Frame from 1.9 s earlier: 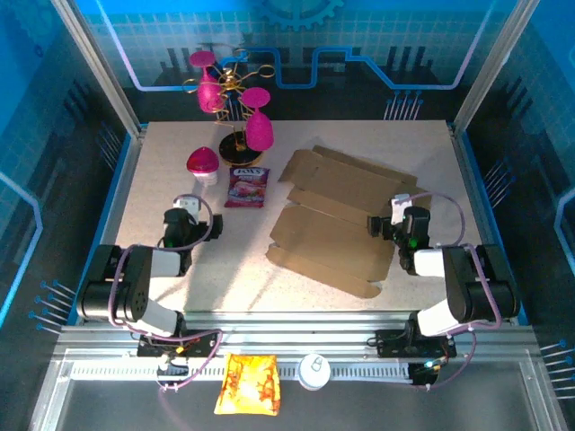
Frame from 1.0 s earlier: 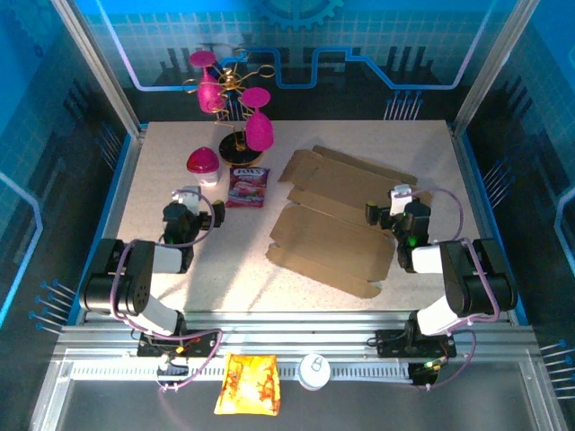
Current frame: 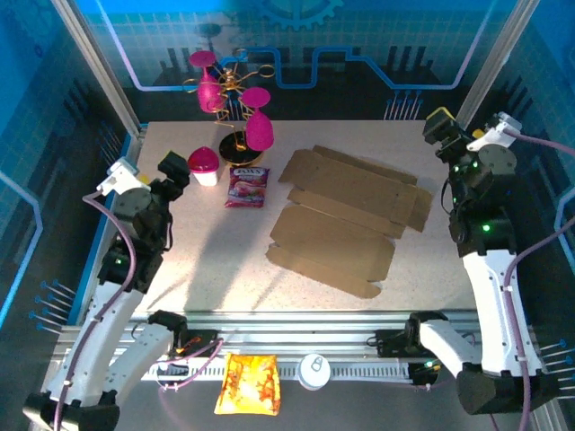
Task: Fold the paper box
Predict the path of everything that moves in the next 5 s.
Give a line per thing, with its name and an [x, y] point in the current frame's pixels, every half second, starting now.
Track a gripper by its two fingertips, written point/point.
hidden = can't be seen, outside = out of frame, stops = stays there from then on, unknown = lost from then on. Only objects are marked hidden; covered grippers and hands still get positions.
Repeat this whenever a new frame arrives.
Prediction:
robot's left gripper: [147, 177]/[173, 155] [241, 237]/[258, 216] [275, 279]/[289, 259] [287, 272]/[296, 258] [286, 247]/[292, 237] [301, 235]/[310, 227] [298, 241]/[307, 234] [298, 242]/[307, 235] [298, 242]/[307, 235] [296, 238]/[306, 230] [287, 240]/[300, 229]
robot's right gripper: [440, 112]/[471, 132] [365, 194]/[390, 204] [326, 236]/[338, 243] [322, 237]/[332, 244] [327, 224]/[340, 234] [393, 210]/[403, 231] [401, 217]/[400, 238] [403, 217]/[400, 231] [408, 204]/[407, 208] [410, 199]/[409, 203] [398, 194]/[400, 206]

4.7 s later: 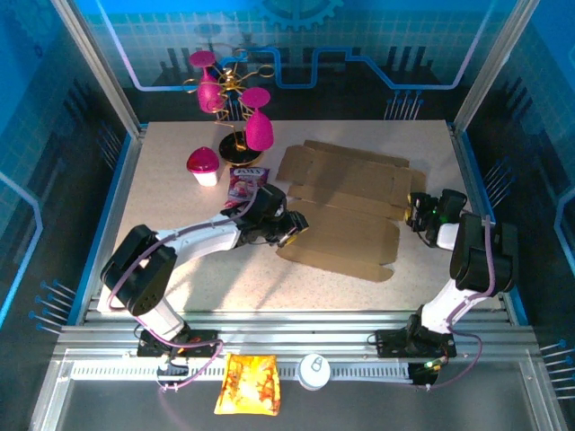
brown cardboard box: [347, 208] [346, 208] [346, 208] [346, 207] [345, 207] [346, 205] [349, 201] [355, 198] [361, 177] [365, 155] [365, 153]
robot's left gripper: [295, 236]/[305, 228] [276, 254]/[291, 240] [285, 258]/[295, 240] [287, 259]/[296, 241] [286, 262]/[295, 244] [289, 255]/[296, 241] [291, 246]/[295, 239] [297, 237]/[297, 237] [313, 194]/[313, 194] [319, 148]/[319, 148] [322, 141]/[322, 140]
robot's right gripper: [409, 198]/[407, 210] [380, 199]/[383, 210] [369, 221]/[374, 231] [369, 221]/[373, 231] [368, 221]/[372, 230] [368, 220]/[372, 229] [368, 220]/[372, 228] [367, 217]/[374, 228] [373, 168]/[387, 180] [399, 169]/[418, 182] [435, 170]/[436, 202]

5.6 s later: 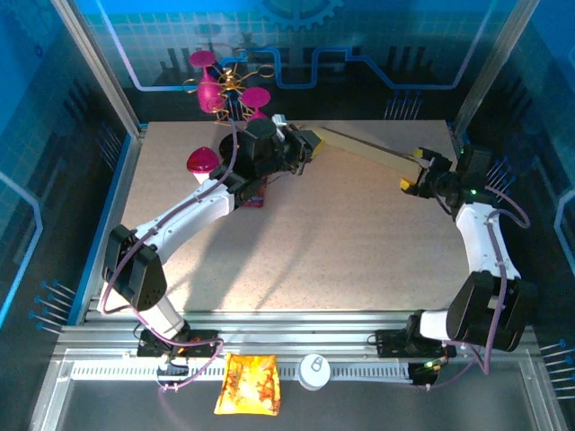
brown cardboard box: [364, 151] [362, 149] [361, 151] [334, 166] [319, 166] [326, 164] [335, 161] [338, 161] [347, 159] [349, 162] [354, 174]
robot's left gripper: [322, 141]/[322, 141] [301, 168]/[311, 144] [279, 152]/[295, 130] [292, 123]/[319, 109] [255, 122]/[289, 116] [259, 135]/[293, 128] [287, 161]/[315, 149] [310, 168]/[325, 162] [325, 167]/[325, 167] [328, 164]/[328, 164] [312, 189]/[312, 190]
robot's right gripper: [413, 156]/[403, 178] [418, 136]/[418, 137] [373, 137]/[374, 138] [324, 170]/[325, 170] [309, 182]/[309, 182] [325, 188]/[326, 187] [336, 185]/[336, 184] [340, 185]/[340, 185] [343, 194]/[371, 178] [370, 168]/[402, 168] [386, 129]/[394, 157]

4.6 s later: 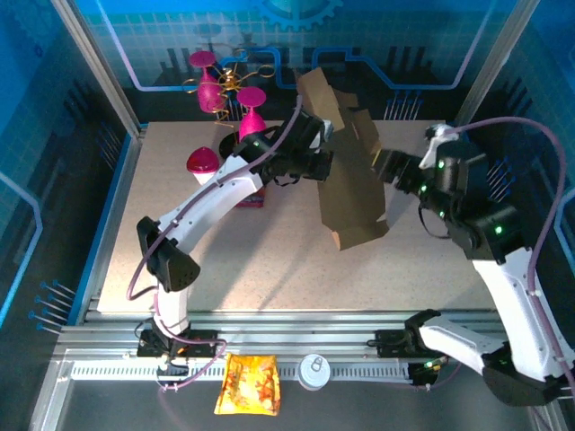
brown cardboard box: [349, 163] [355, 177] [358, 184] [358, 186] [358, 187] [358, 188] [350, 184] [343, 180] [340, 179] [340, 183] [341, 189]
robot's left gripper: [326, 168]/[327, 168] [311, 192]/[312, 192] [308, 195]/[309, 196] [302, 198]/[302, 199] [303, 195]/[303, 195] [302, 196]/[302, 196] [285, 190]/[306, 206] [320, 170]/[335, 167] [314, 159]/[325, 151] [276, 142]/[281, 129] [282, 119]/[283, 103]
robot's right gripper: [382, 155]/[411, 163] [383, 124]/[389, 154] [388, 97]/[386, 131] [386, 95]/[383, 126] [380, 107]/[378, 129] [381, 119]/[381, 126] [382, 124]/[382, 124] [369, 120]/[369, 121] [367, 129]/[367, 130] [367, 133]/[367, 133] [359, 133]/[359, 133]

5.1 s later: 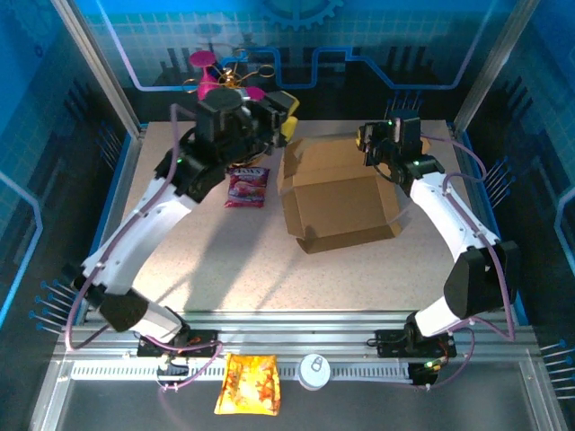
brown cardboard box: [341, 189] [341, 189] [342, 190] [342, 190] [341, 194] [326, 205] [325, 206] [327, 205] [327, 203] [333, 197] [339, 194]
robot's left gripper: [294, 120]/[296, 104] [307, 143]/[315, 129] [302, 151]/[313, 136] [308, 157]/[318, 145] [309, 156]/[309, 156] [296, 161]/[296, 161] [294, 162]/[294, 161] [296, 161]/[296, 161] [294, 159]/[295, 159] [276, 172]/[289, 155] [247, 201]/[249, 196]
robot's right gripper: [359, 133]/[359, 134] [358, 138]/[358, 139] [359, 139]/[359, 140] [359, 139]/[359, 139] [356, 140]/[355, 148] [349, 142]/[348, 160] [344, 154]/[342, 172] [336, 151]/[334, 159] [336, 147]/[335, 151] [340, 153]/[340, 153] [358, 143]/[358, 143]

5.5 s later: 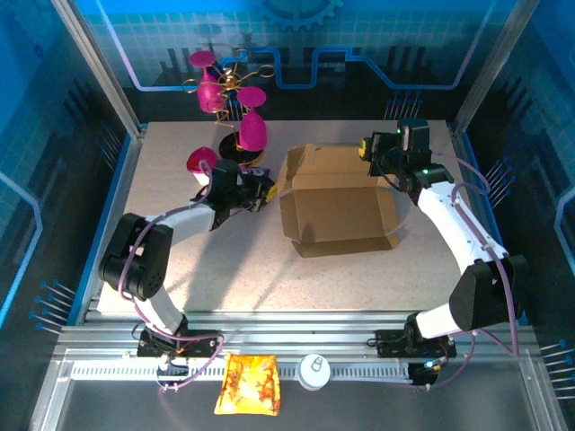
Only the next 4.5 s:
brown cardboard box: [341, 195] [347, 197] [347, 198] [342, 198] [339, 197] [336, 196] [334, 197] [333, 200] [334, 205] [335, 207]
robot's left gripper: [275, 189]/[276, 186] [287, 195]/[288, 191] [291, 196]/[291, 196] [263, 222]/[267, 213] [248, 201]/[253, 196] [258, 196]/[274, 198] [266, 193]/[284, 199] [268, 197]/[269, 197] [269, 201]/[274, 199] [267, 196]/[284, 187]
robot's right gripper: [361, 145]/[361, 146] [362, 142]/[362, 142] [362, 140]/[361, 141] [345, 146]/[345, 146] [337, 154]/[337, 154] [333, 153]/[333, 154] [329, 156]/[329, 156] [328, 154]/[328, 154] [327, 160]/[326, 161] [325, 160]/[325, 160]

